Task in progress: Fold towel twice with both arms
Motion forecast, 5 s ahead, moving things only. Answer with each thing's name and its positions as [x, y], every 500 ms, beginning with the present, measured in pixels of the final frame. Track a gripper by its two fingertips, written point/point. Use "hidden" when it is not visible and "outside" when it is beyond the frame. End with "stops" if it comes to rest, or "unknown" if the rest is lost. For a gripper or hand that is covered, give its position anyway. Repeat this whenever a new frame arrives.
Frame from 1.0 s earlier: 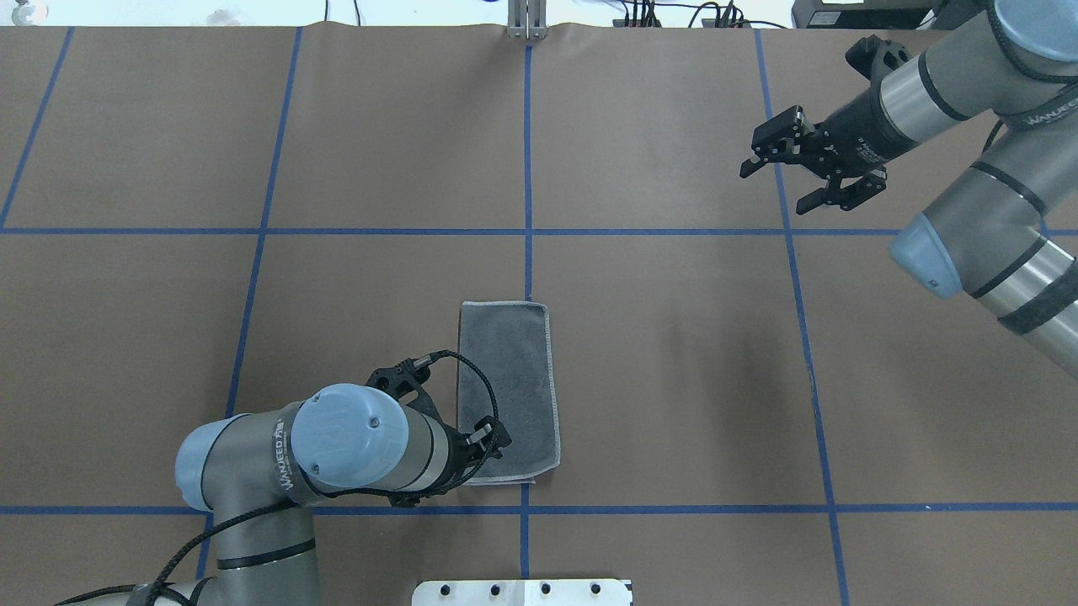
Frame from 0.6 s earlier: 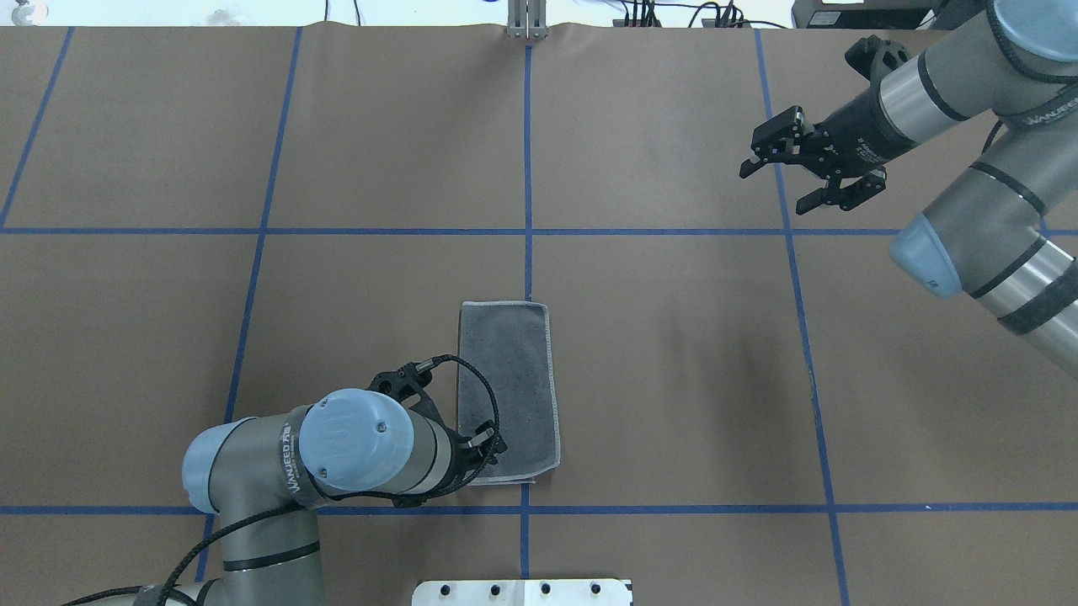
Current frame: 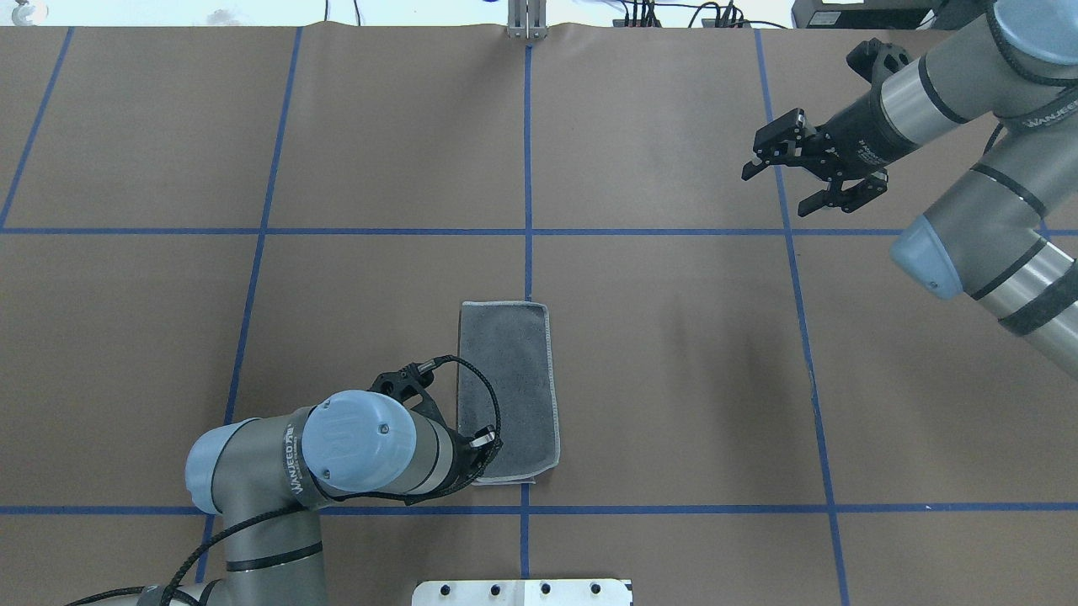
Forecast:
grey and pink towel: [509, 392] [509, 378] [510, 364] [510, 351] [498, 323] [491, 313] [481, 299] [475, 288] stops
robot's left gripper: [468, 478]/[484, 468] [486, 469]/[487, 468] [504, 431]/[505, 430] [507, 334]/[507, 333] [490, 285]/[491, 285] [485, 278]/[486, 277] [471, 265]/[471, 264] [448, 252]/[460, 234] [411, 230]/[447, 182] [340, 160]/[389, 118] [142, 92]/[205, 80]
robot's right gripper: [745, 177]/[797, 210] [748, 180]/[800, 212] [749, 180]/[801, 212] [749, 179]/[801, 211] [746, 182]/[798, 212] [746, 186]/[798, 215] [750, 190]/[802, 218] [749, 189]/[801, 217] [751, 182]/[803, 210] [799, 154]/[852, 178] [931, 151]/[992, 151]

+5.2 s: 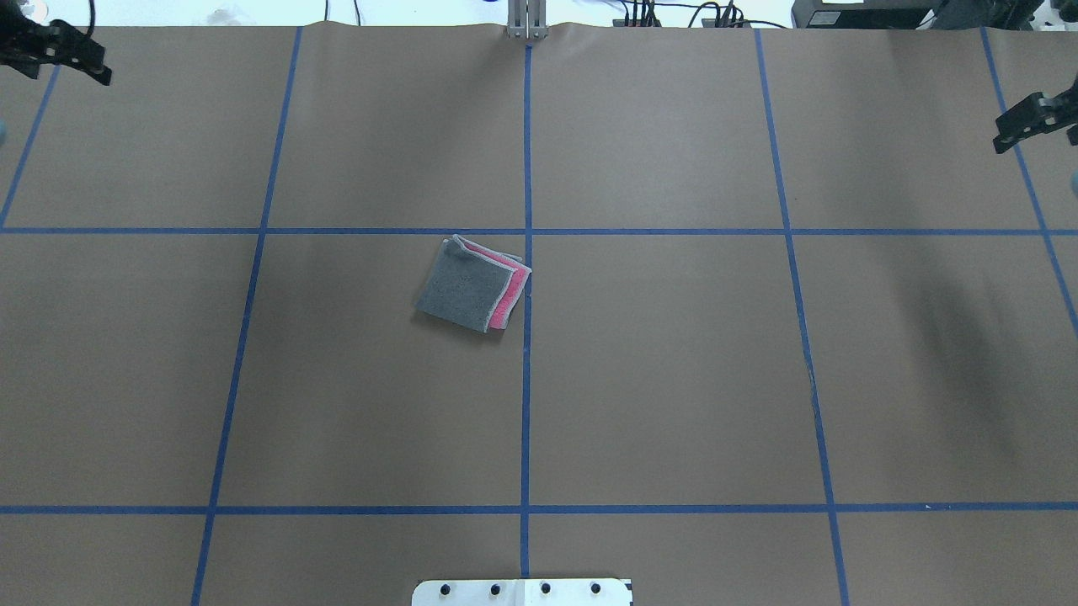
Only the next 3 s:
robot's left gripper: [48, 79]/[114, 84] outside outside outside outside outside outside
robot's right gripper: [1000, 149]/[1068, 141] outside outside outside stops

